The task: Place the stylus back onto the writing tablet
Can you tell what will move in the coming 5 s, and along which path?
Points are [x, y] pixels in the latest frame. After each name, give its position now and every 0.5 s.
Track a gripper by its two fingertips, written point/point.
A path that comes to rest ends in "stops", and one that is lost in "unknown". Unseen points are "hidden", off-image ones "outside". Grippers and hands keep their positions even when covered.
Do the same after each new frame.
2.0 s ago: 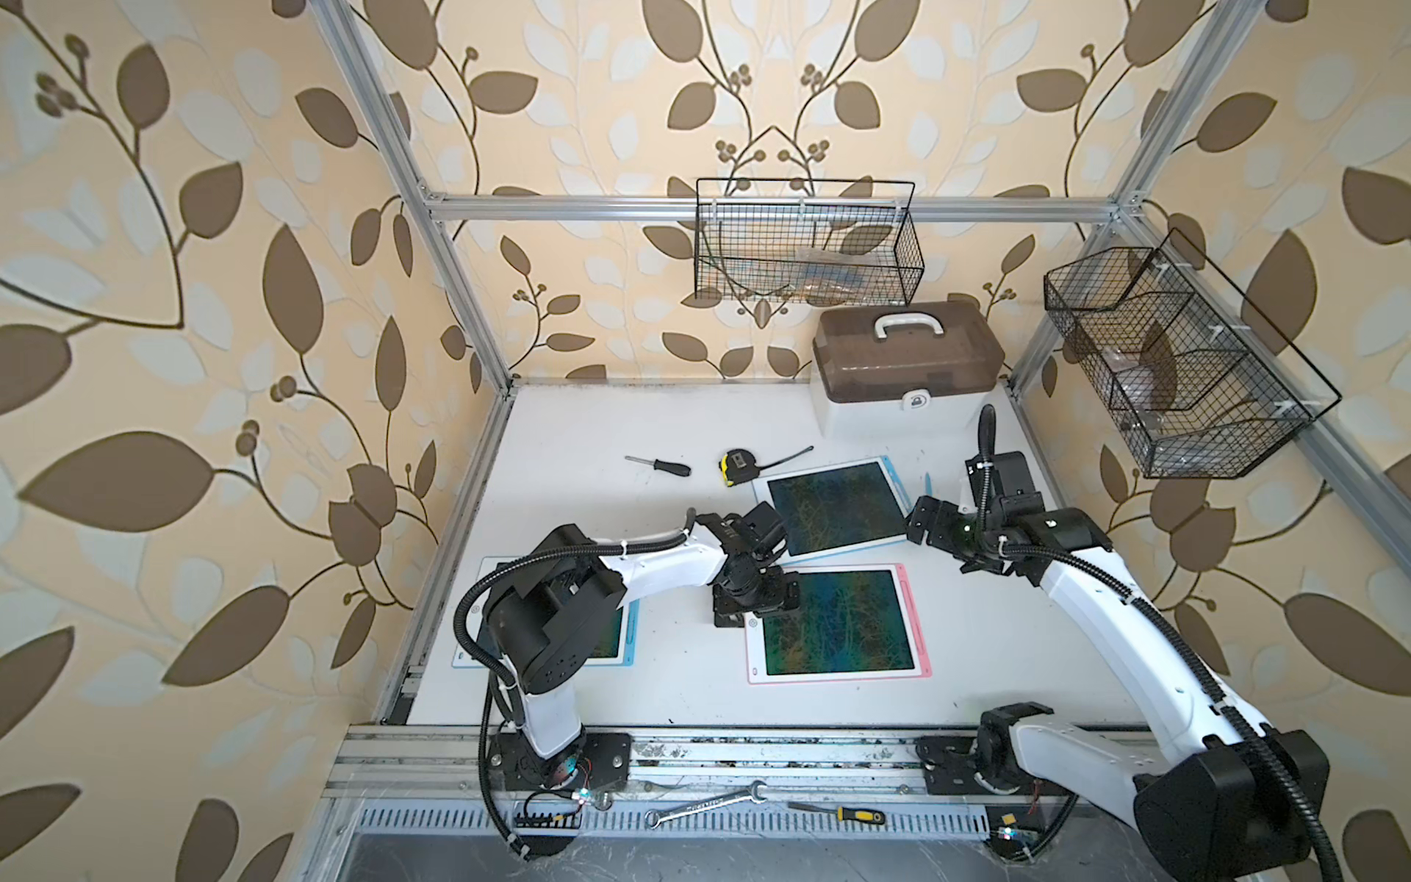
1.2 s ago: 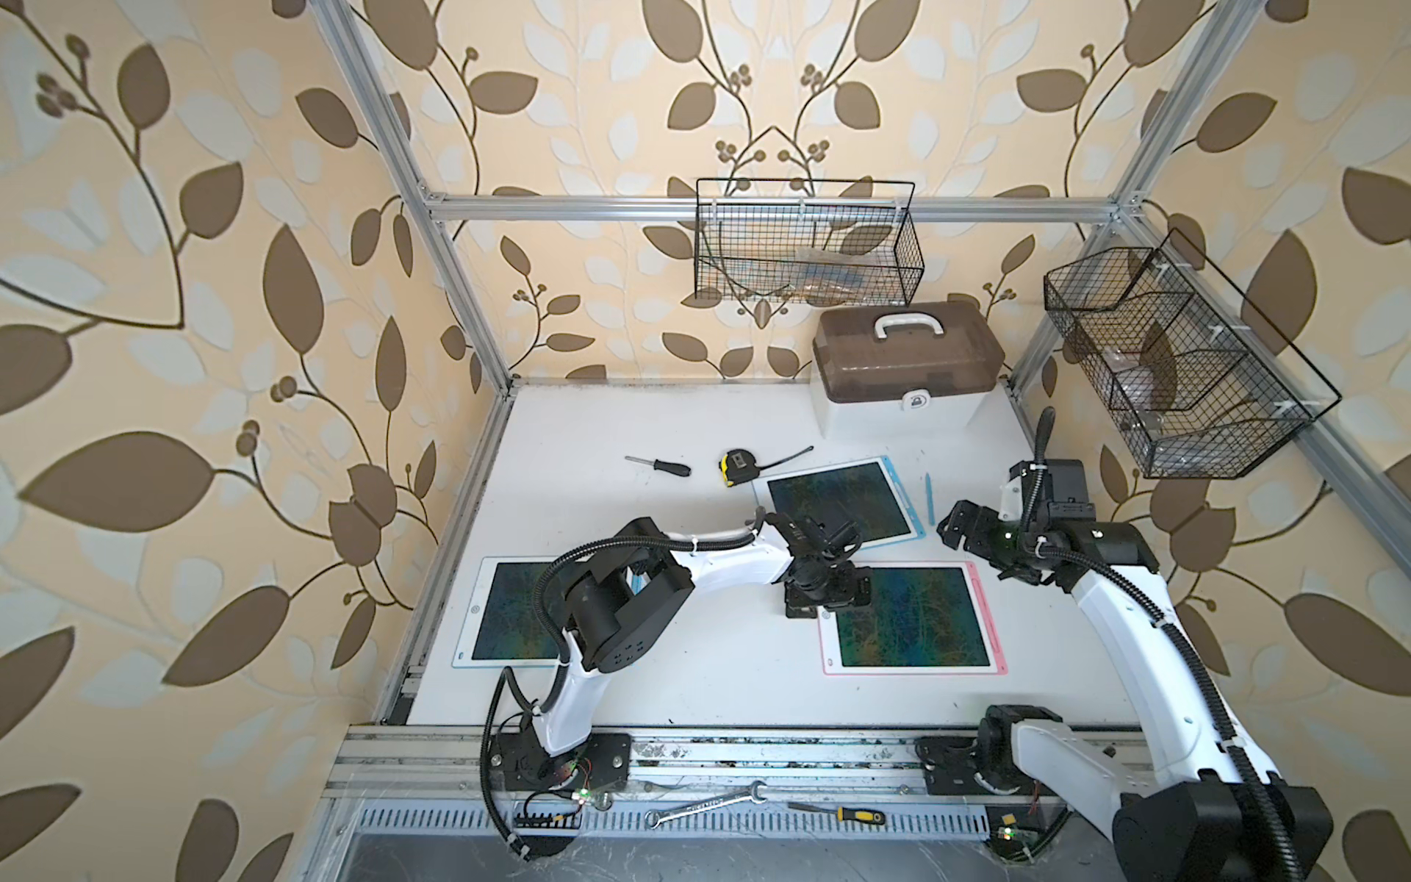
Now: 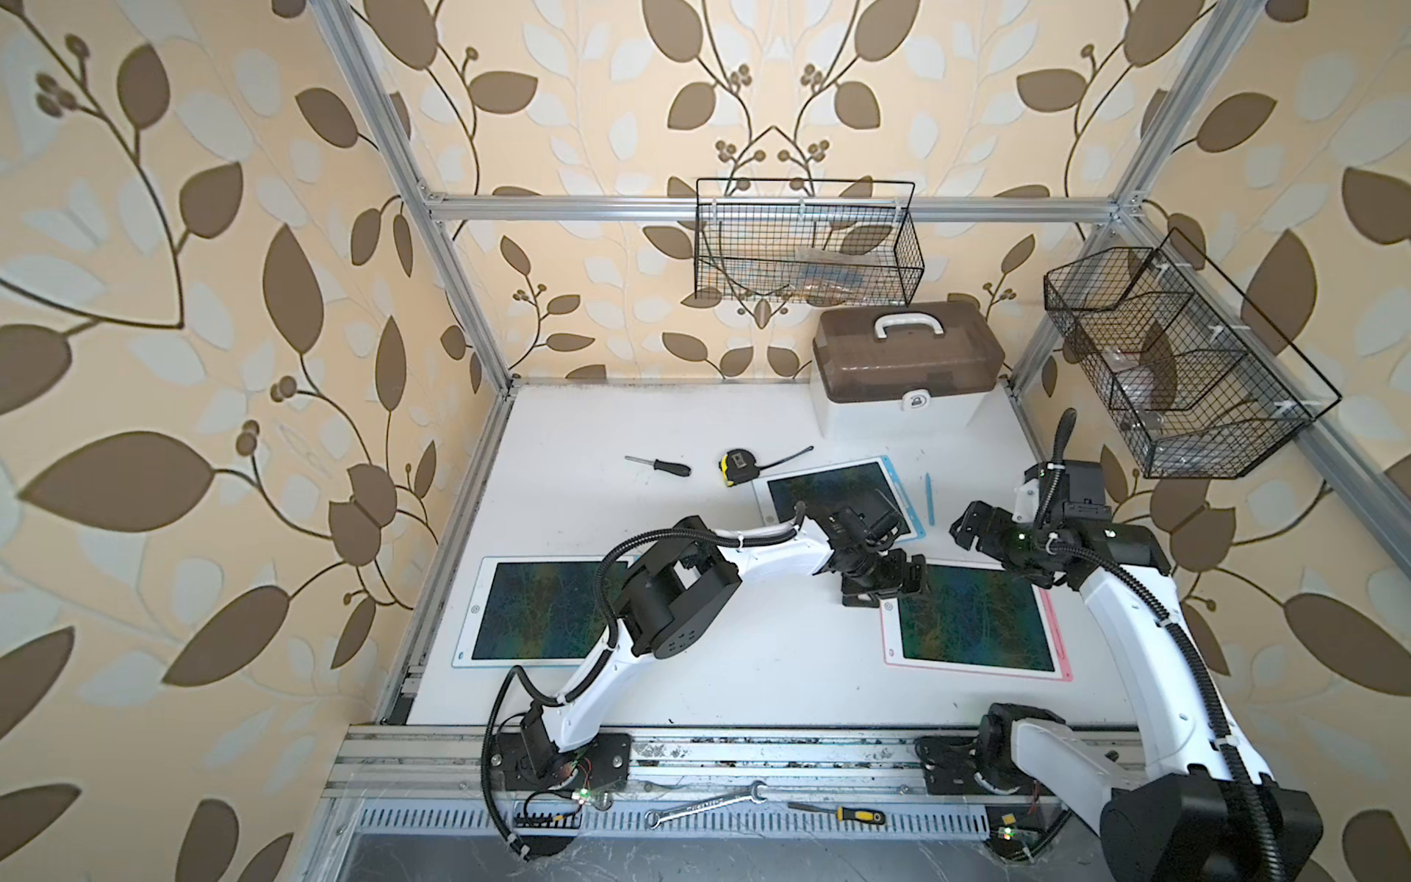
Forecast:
pink-edged writing tablet: [970, 617] [983, 620] [992, 622] stops
robot's left gripper: [881, 606]/[933, 599] [891, 615]/[944, 610] [901, 628]/[954, 624] [911, 642]/[964, 641] [874, 640]/[927, 639] [745, 571]/[795, 557] [726, 560]/[775, 543] [725, 544]/[772, 525] [727, 544]/[774, 524] stops
robot's right gripper: [952, 529]/[1005, 556] [953, 530]/[1006, 557] [953, 530]/[1006, 557] [955, 530]/[1007, 557] [951, 528]/[1003, 555] [900, 525]/[950, 544] [885, 492]/[934, 504] [877, 496]/[924, 505] [877, 501]/[922, 512] stops

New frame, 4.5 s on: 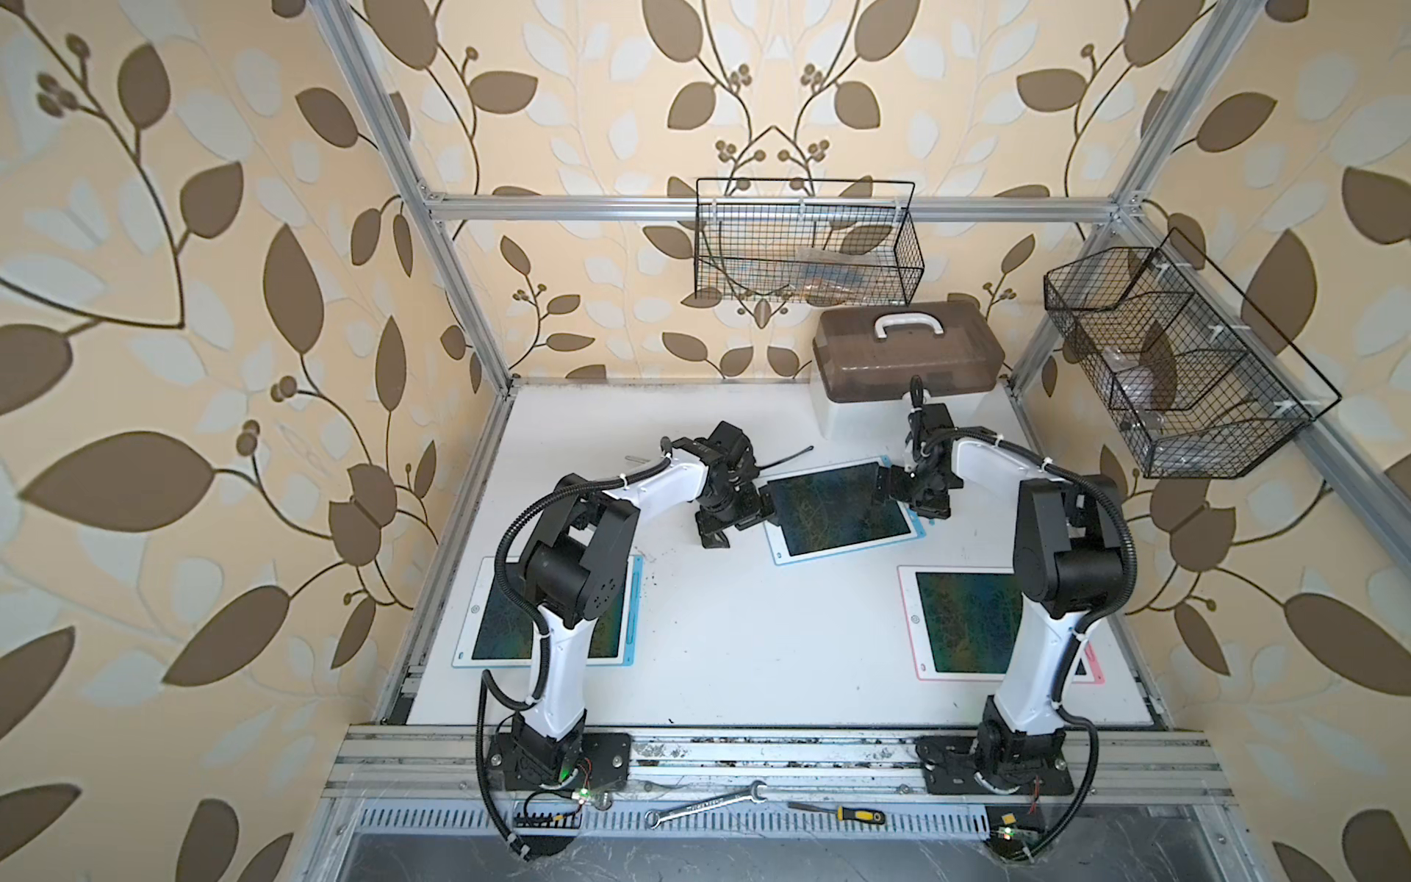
blue-edged writing tablet: [838, 509] [831, 515] [823, 520] [816, 529] [800, 545] [783, 558] [774, 577] [769, 589] [769, 589] [768, 590] [760, 595]
robot's left gripper: [732, 543]/[777, 524] [735, 538]/[780, 517] [740, 535]/[783, 515] [740, 545]/[784, 526] [723, 563]/[768, 544] [705, 577]/[751, 559] [687, 599]/[736, 583] [684, 602]/[734, 585] [682, 585]/[731, 567] stops
robot's right gripper: [873, 501]/[917, 512] [871, 505]/[914, 515] [860, 517]/[903, 525] [849, 532]/[892, 538] [833, 548]/[876, 551] [816, 565]/[861, 565] [805, 595]/[850, 592] [806, 598]/[854, 600] [818, 569]/[863, 577] [802, 570]/[846, 574] [799, 584]/[841, 586]

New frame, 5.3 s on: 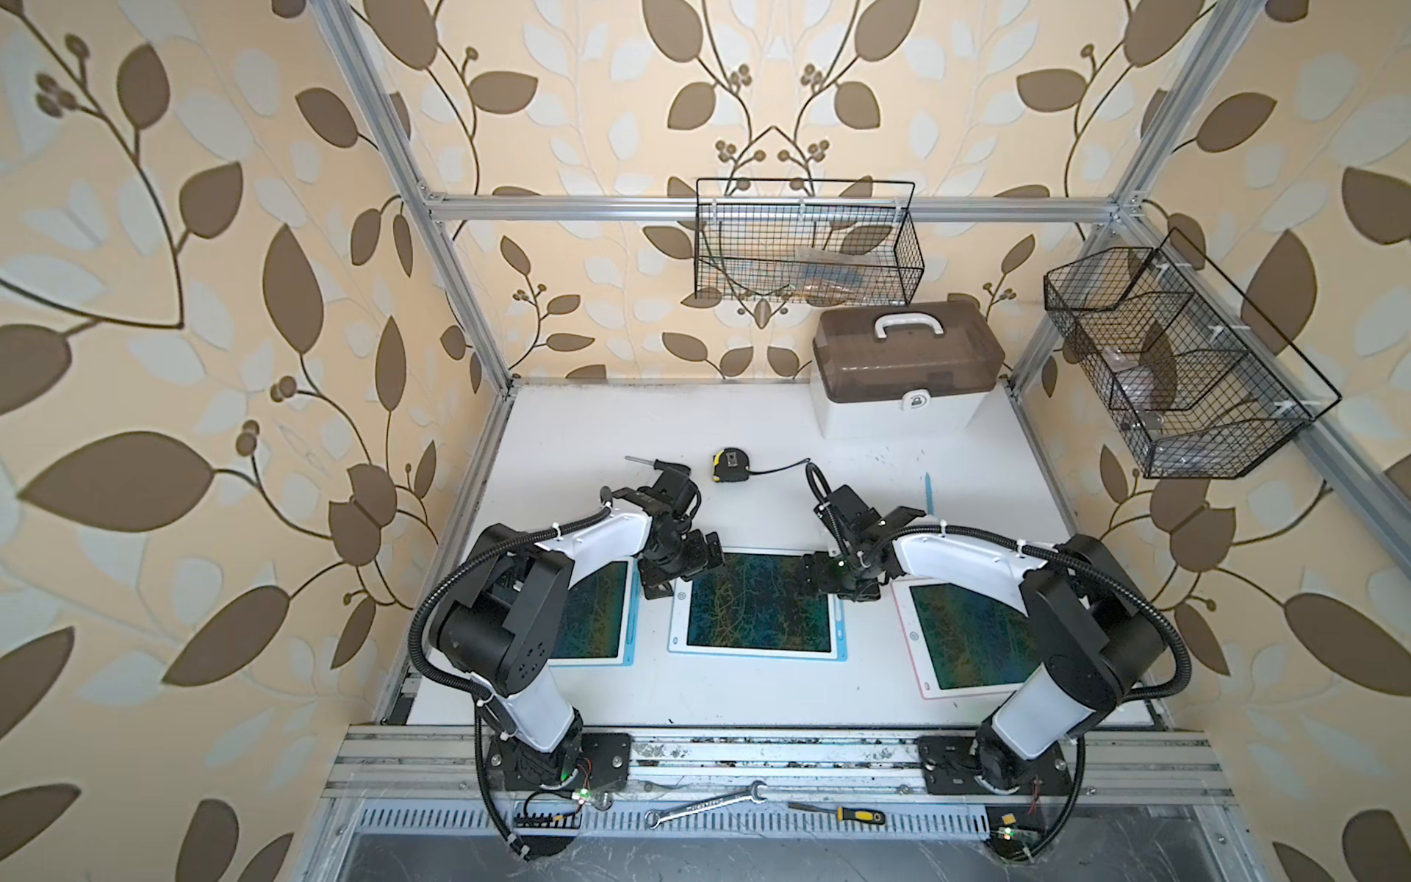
blue stylus: [928, 498] [928, 498] hidden hidden [928, 498] [928, 498] [929, 498] [923, 499] [909, 501] [904, 506] [903, 518]
robot's left gripper: [676, 592]/[724, 572] [675, 595]/[724, 574] [677, 579]/[726, 559] [684, 557]/[733, 538] [694, 551]/[744, 533] stops
robot's right gripper: [800, 592]/[842, 594] [803, 587]/[845, 592] [832, 554]/[874, 562] [891, 523]/[934, 536] [912, 504]/[953, 515] [909, 486]/[947, 496] [903, 489]/[938, 498] [896, 485]/[926, 492] [874, 487]/[902, 492] [864, 495]/[892, 498] [860, 509]/[888, 511]

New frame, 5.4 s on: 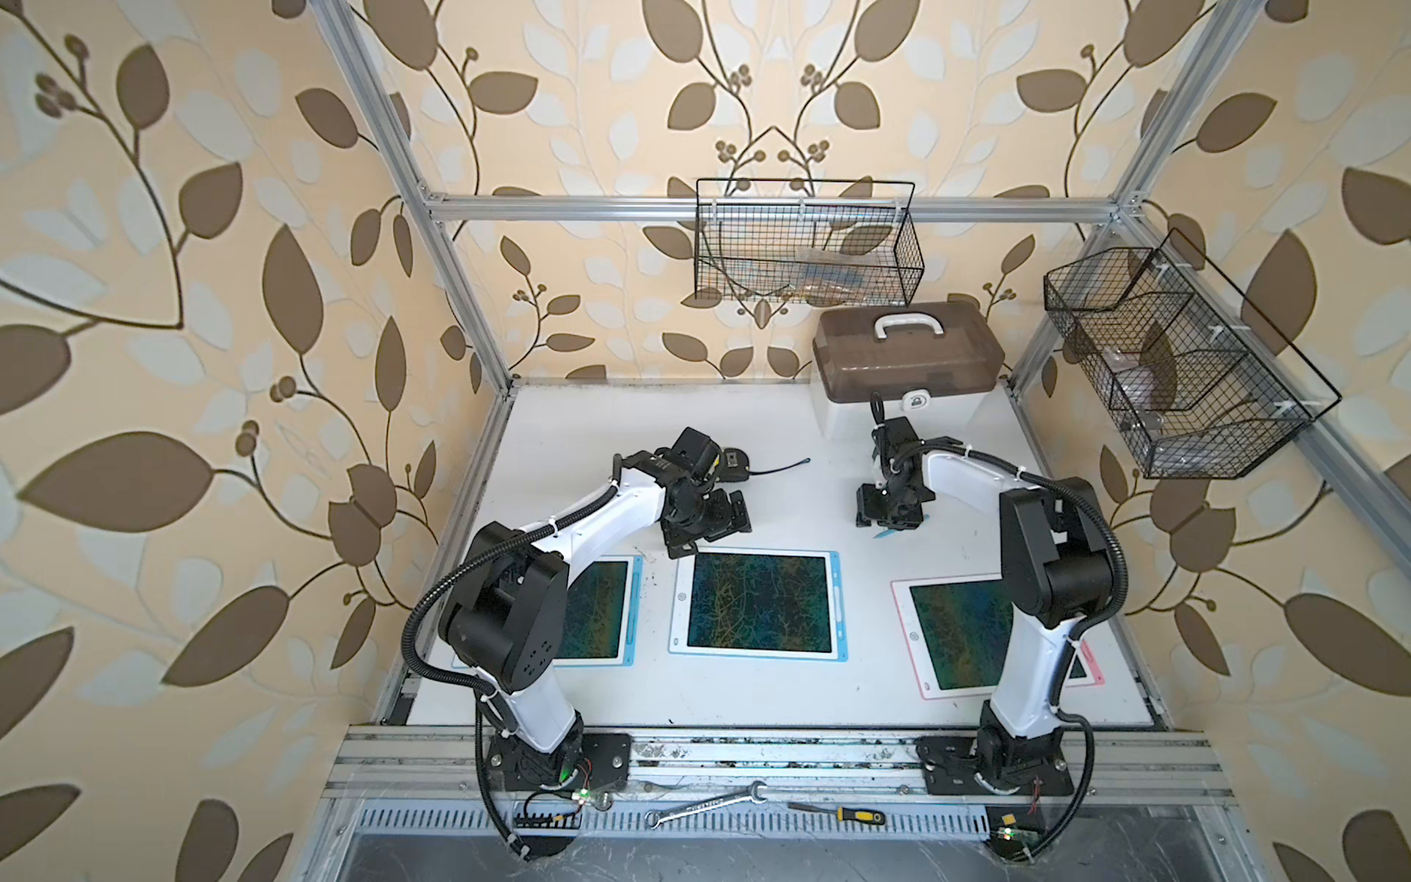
robot's right gripper: [858, 523]/[887, 526] [864, 538]/[893, 542] [868, 526]/[898, 530] [900, 513]/[936, 521] [904, 520]/[933, 526] [900, 528]/[923, 533] [903, 529]/[915, 532] [895, 531]/[901, 532] [896, 532]/[899, 532] [892, 534]/[895, 534] [885, 538]/[887, 538]

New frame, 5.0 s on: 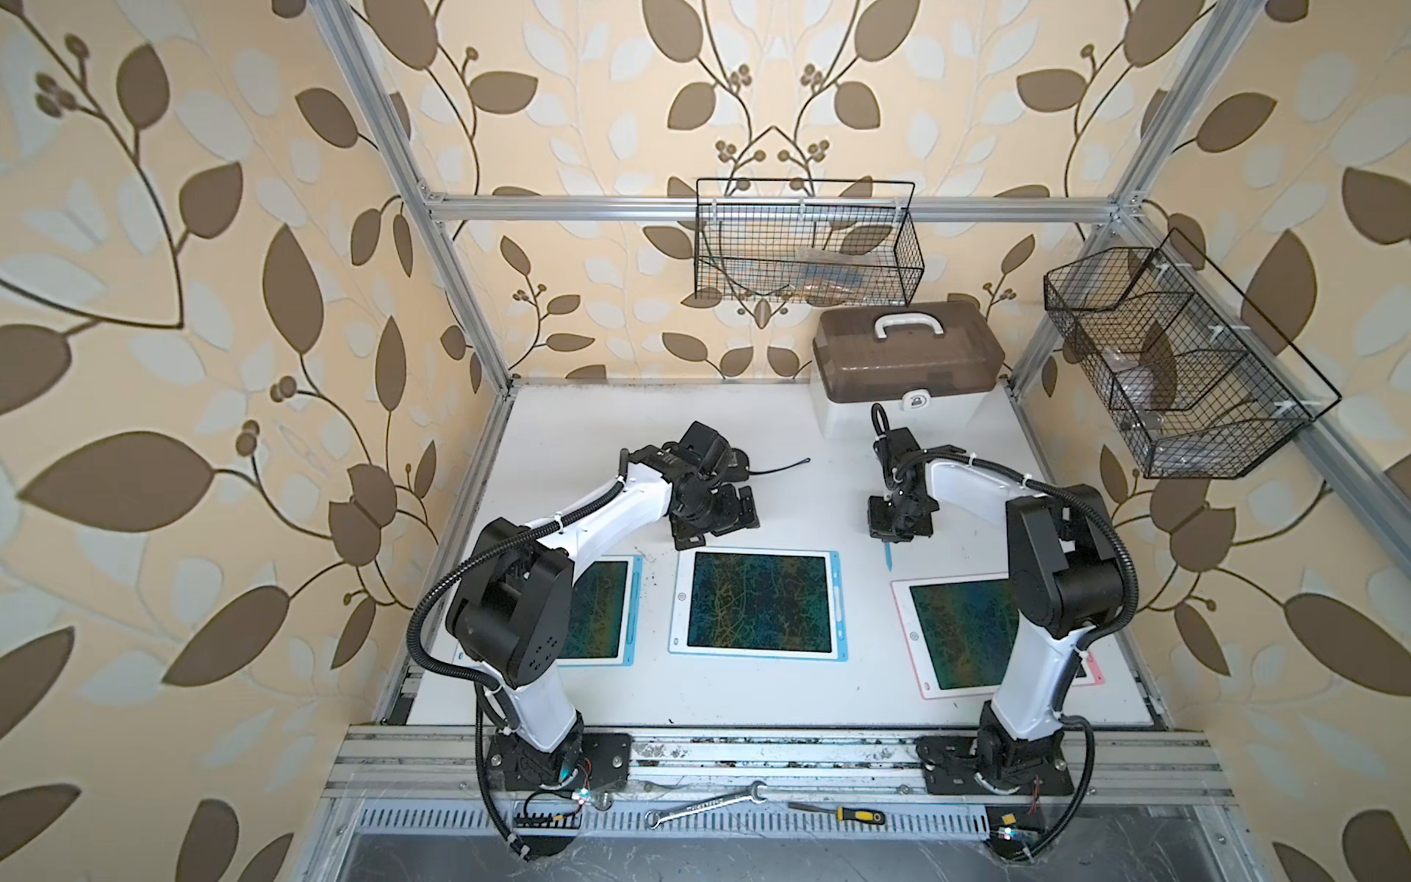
blue stylus: [886, 540] [880, 545] [874, 547] [868, 553] [862, 559] [851, 569] [844, 585] [840, 598] stops
robot's right gripper: [884, 538]/[887, 538] [878, 540]/[880, 541] [873, 543]/[875, 543] [867, 550]/[870, 550] [861, 554]/[864, 554] [847, 567]/[850, 567] [834, 577]/[838, 577] [831, 601]/[835, 601] stops

